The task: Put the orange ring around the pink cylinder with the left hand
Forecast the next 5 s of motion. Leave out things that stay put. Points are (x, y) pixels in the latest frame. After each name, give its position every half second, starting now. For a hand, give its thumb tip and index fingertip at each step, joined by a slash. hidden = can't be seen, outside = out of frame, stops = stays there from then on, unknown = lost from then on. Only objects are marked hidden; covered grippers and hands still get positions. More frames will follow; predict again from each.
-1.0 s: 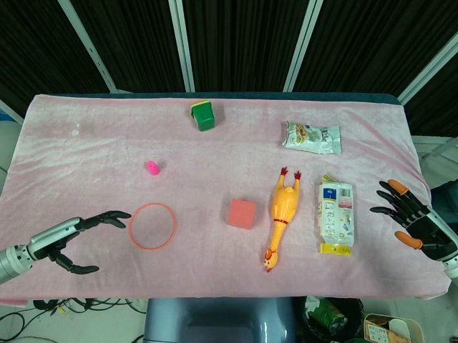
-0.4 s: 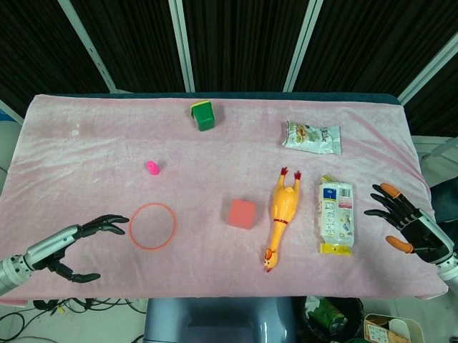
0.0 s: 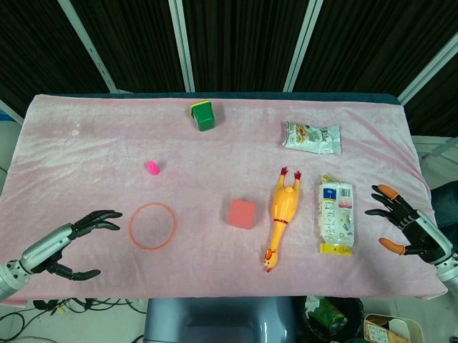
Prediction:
orange ring: (152, 227) (152, 227) (152, 227) (152, 227) (152, 227) (152, 227) (152, 227) (152, 226) (150, 226) (144, 224) (142, 219)
left robot hand: (100, 272)/(119, 229) (82, 256)/(89, 214) (87, 257)/(93, 225) (105, 258)/(112, 235) (123, 252)/(128, 237) (133, 249)/(136, 239) (137, 249)/(140, 242) (138, 249)/(139, 245) (139, 249)/(139, 246) (137, 249)/(137, 246) (138, 245)/(138, 242)
right robot hand: (379, 240)/(378, 186) (374, 242)/(378, 193) (371, 247)/(376, 203) (374, 250)/(378, 207) (377, 249)/(382, 206) (378, 248)/(384, 205) stops

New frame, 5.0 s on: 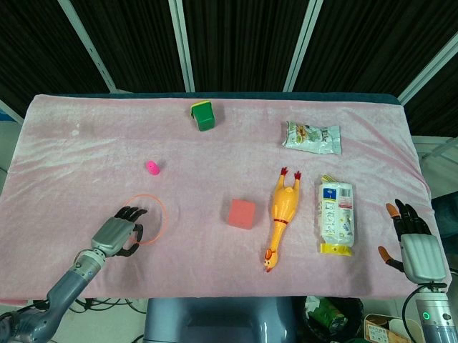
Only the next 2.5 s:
orange ring: (142, 219) (134, 181) (136, 162) (149, 165) (155, 171) (154, 170)
left robot hand: (138, 244)/(138, 242) (131, 208)/(131, 204) (136, 187)/(135, 184) (150, 188)/(150, 185) (152, 194)/(154, 186) (139, 186)/(140, 177)

